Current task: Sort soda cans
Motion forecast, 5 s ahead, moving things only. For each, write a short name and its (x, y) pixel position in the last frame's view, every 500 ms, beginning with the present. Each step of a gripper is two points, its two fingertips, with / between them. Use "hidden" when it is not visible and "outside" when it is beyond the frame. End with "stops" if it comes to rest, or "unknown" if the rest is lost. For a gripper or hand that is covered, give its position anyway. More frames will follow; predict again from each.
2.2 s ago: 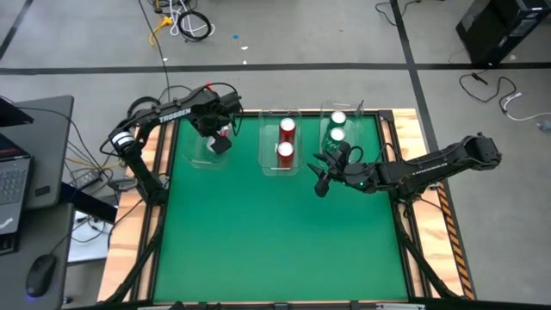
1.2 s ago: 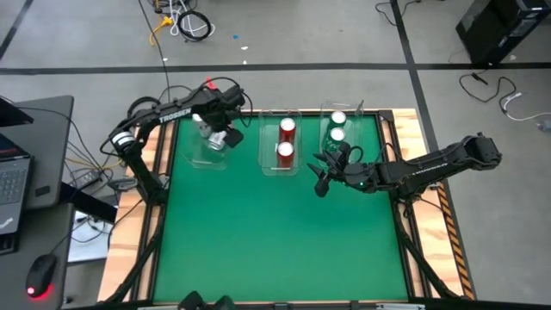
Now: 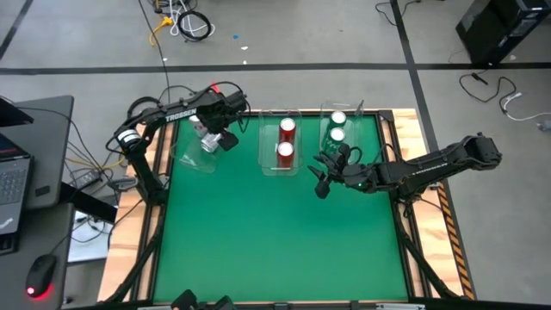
robot's left gripper: (211, 128)/(222, 140) (210, 115)/(221, 127) (211, 122)/(220, 132) (209, 129)/(218, 139) (212, 131)/(221, 140) (209, 132)/(220, 144) (212, 135)/(219, 145) (207, 141)/(212, 149) (206, 145)/(211, 150) (205, 139)/(213, 149) (199, 144)/(207, 156)

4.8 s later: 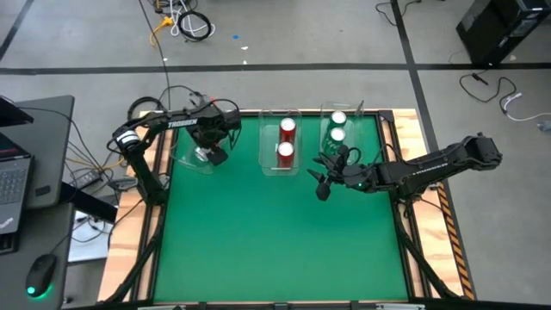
silver soda can: (208, 149) (208, 147) (208, 145) (208, 145) (208, 145) (213, 139) (212, 139) (205, 147) (200, 155) stops
robot's left gripper: (199, 148)/(207, 159) (200, 144)/(208, 155) (200, 143)/(209, 155) (200, 144)/(209, 155) (201, 140)/(208, 150) (210, 128)/(217, 138) (211, 131)/(219, 142) (208, 134)/(216, 146) (197, 150)/(203, 161) (204, 142)/(209, 152) (217, 145)/(217, 145)

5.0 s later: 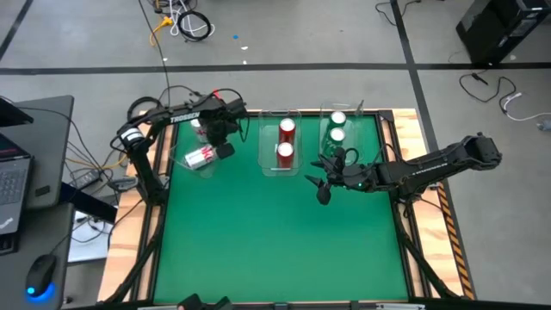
silver soda can: (201, 157) (191, 161) (191, 159) (189, 161) (188, 162) (187, 162) (185, 162) (184, 167) stops
clear plastic bin: (201, 146) (197, 151) (197, 151) (197, 153) (196, 153) (196, 154) (197, 156) (198, 159) stops
robot's left gripper: (217, 145)/(217, 145) (207, 149)/(207, 149) (209, 145)/(209, 145) (205, 152)/(205, 152) (199, 147)/(199, 147) (208, 152)/(208, 152) (199, 152)/(199, 152) (191, 151)/(191, 151) (202, 153)/(202, 153) (189, 157)/(195, 165) (185, 162)/(192, 171)

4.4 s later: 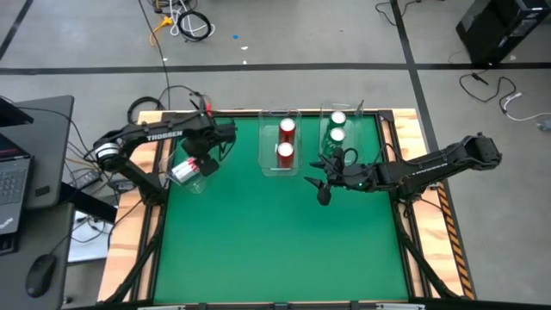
silver soda can: (187, 170) (186, 168) (186, 167) (185, 165) (185, 166) (184, 167) (183, 168) (197, 174) (211, 181) (218, 183) (220, 183)
clear plastic bin: (198, 160) (198, 160) (198, 160) (198, 160) (198, 160) (199, 160) (199, 160) (210, 169) (222, 178) (227, 182) (227, 184)
robot's left gripper: (191, 154)/(197, 161) (185, 161)/(192, 171) (186, 163)/(193, 172) (189, 154)/(196, 163) (184, 156)/(193, 168) (183, 161)/(193, 172) (185, 162)/(194, 173) (192, 163)/(198, 173) (215, 172)/(220, 180) (235, 185)/(238, 192) (234, 171)/(234, 171)

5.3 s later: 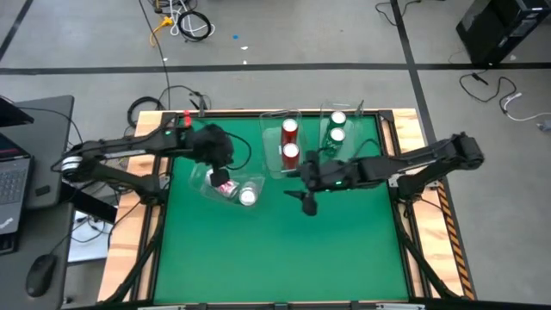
silver soda can: (222, 183) (225, 179) (228, 176) (228, 175) (228, 175) (228, 175) (228, 175) (229, 175) (229, 175) (230, 175) (233, 177)
silver soda can: (249, 194) (248, 194) (248, 189) (249, 184) (249, 185) (249, 186) hidden hidden (290, 201) stops
robot's left gripper: (233, 162)/(233, 162) (223, 166)/(223, 166) (221, 164)/(221, 164) (220, 162)/(220, 162) (220, 165)/(220, 165) (221, 164)/(221, 164) (218, 161)/(218, 161) (216, 162)/(216, 162) (218, 167)/(218, 167) (217, 161)/(217, 161) (222, 172)/(222, 172)
robot's right gripper: (285, 191)/(287, 175) (255, 192)/(257, 178) (249, 187)/(250, 175) (249, 173)/(252, 161) (244, 187)/(248, 166) (245, 191)/(247, 175) (245, 175)/(247, 157) (283, 185)/(287, 166) (283, 207)/(288, 191) (282, 212)/(289, 191) (269, 207)/(273, 185)

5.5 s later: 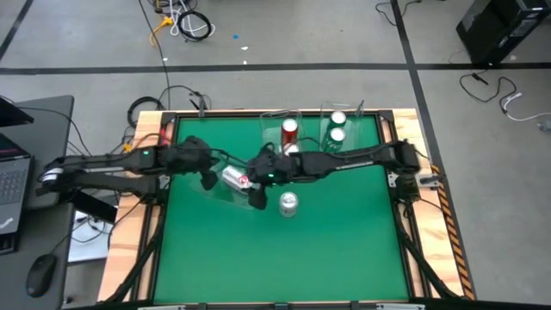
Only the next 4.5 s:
silver soda can: (238, 179) (239, 180) (240, 179) (238, 180) (240, 184) (241, 185) (241, 188) (237, 193) (237, 188) (238, 186)
robot's left gripper: (221, 161)/(221, 161) (209, 156)/(209, 156) (209, 157)/(209, 157) (209, 157)/(209, 157) (207, 157)/(207, 157) (213, 158)/(213, 158) stops

